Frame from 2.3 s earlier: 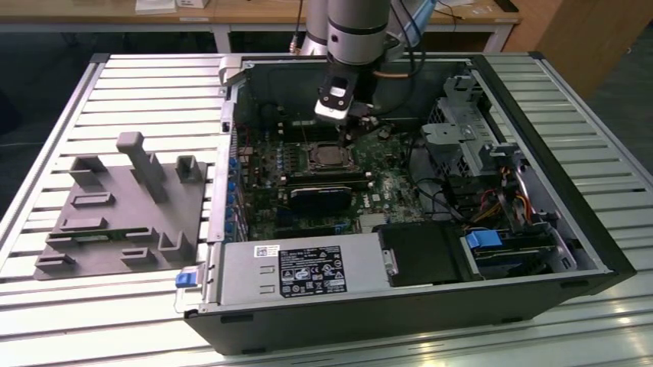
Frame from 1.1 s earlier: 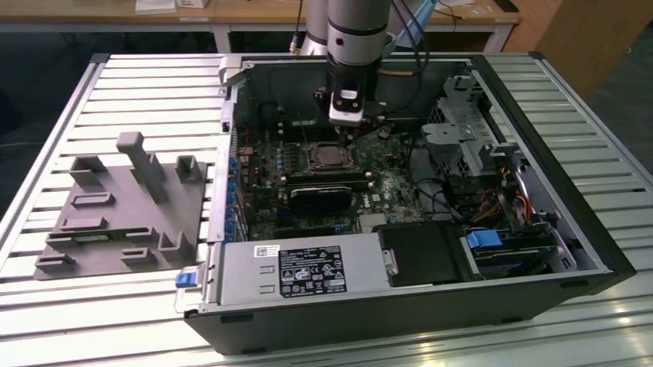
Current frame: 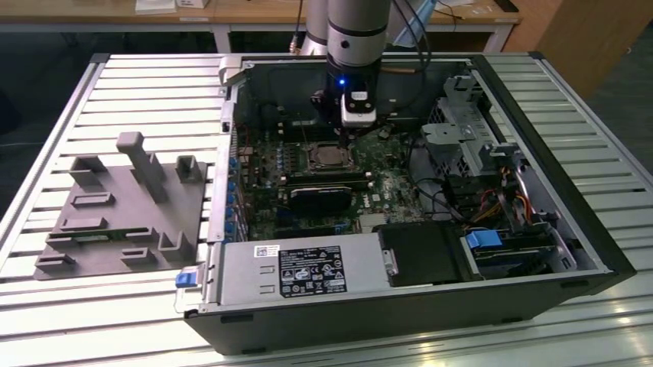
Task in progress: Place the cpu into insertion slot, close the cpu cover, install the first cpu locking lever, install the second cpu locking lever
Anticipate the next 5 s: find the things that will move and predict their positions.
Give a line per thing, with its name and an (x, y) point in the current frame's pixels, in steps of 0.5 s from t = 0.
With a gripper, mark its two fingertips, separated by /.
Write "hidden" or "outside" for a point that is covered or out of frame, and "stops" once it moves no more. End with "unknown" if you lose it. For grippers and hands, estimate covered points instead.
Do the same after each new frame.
gripper: (345, 149)/(345, 149) (345, 149)/(345, 149) (345, 149)/(345, 149) (345, 149)/(344, 149) (345, 150)/(344, 150) (342, 151)/(341, 151) (337, 152)/(337, 152) (336, 153)/(336, 153) stops

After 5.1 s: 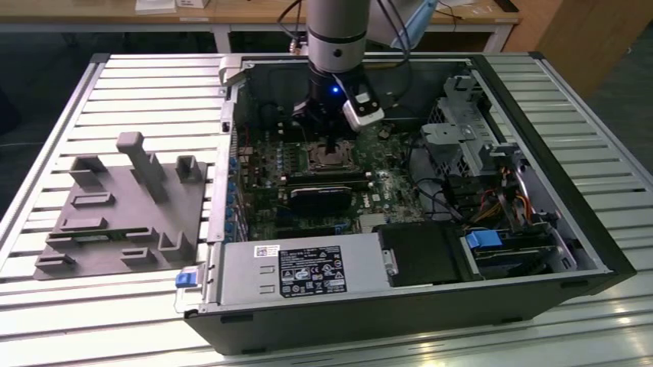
gripper: (331, 154)/(331, 154) (327, 154)/(327, 154) (324, 155)/(324, 155) (321, 156)/(320, 156) stops

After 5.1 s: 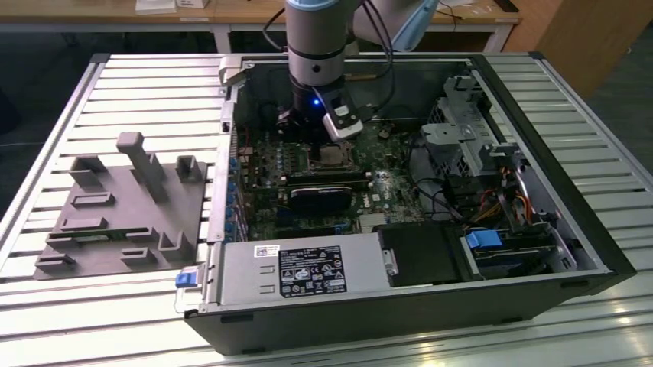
gripper: (318, 159)/(317, 159) (318, 159)/(318, 159) (318, 156)/(318, 156) (318, 155)/(318, 155) (319, 155)/(319, 155) (323, 155)/(323, 155) (327, 155)/(327, 155) (332, 154)/(331, 154) (332, 154)/(332, 154) (332, 152)/(332, 152) (333, 148)/(333, 148)

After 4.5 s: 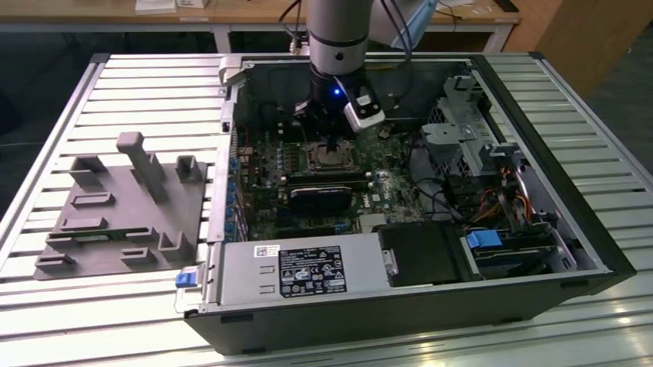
gripper: (332, 152)/(332, 152) (333, 148)/(333, 148) (333, 144)/(333, 144) (333, 142)/(333, 142) (334, 141)/(333, 141) (334, 141)/(333, 141) (333, 141)/(333, 141) (326, 141)/(326, 141) (320, 142)/(319, 142) (313, 142)/(313, 142) (308, 143)/(307, 143)

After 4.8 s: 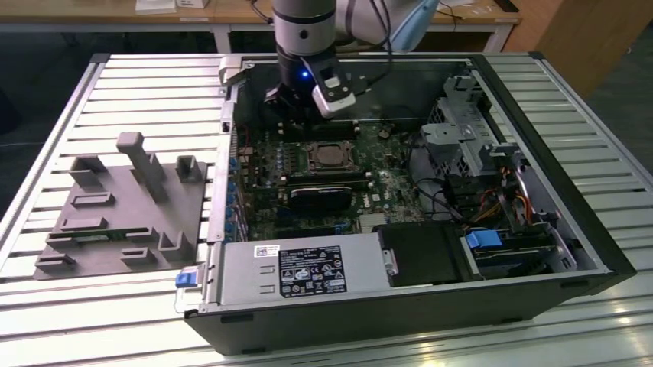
metal cpu locking lever: (304, 134) (304, 134) (304, 134) (304, 134) (304, 134) (304, 134) (308, 133) (317, 133) stops
gripper: (310, 142)/(310, 142) (304, 142)/(304, 142) (301, 138)/(301, 138) (298, 134)/(297, 134) (295, 129)/(295, 129) (295, 126)/(295, 126) (302, 126)/(302, 126) (312, 126)/(312, 126) (319, 125)/(319, 125) (321, 125)/(321, 125) (326, 125)/(325, 125)

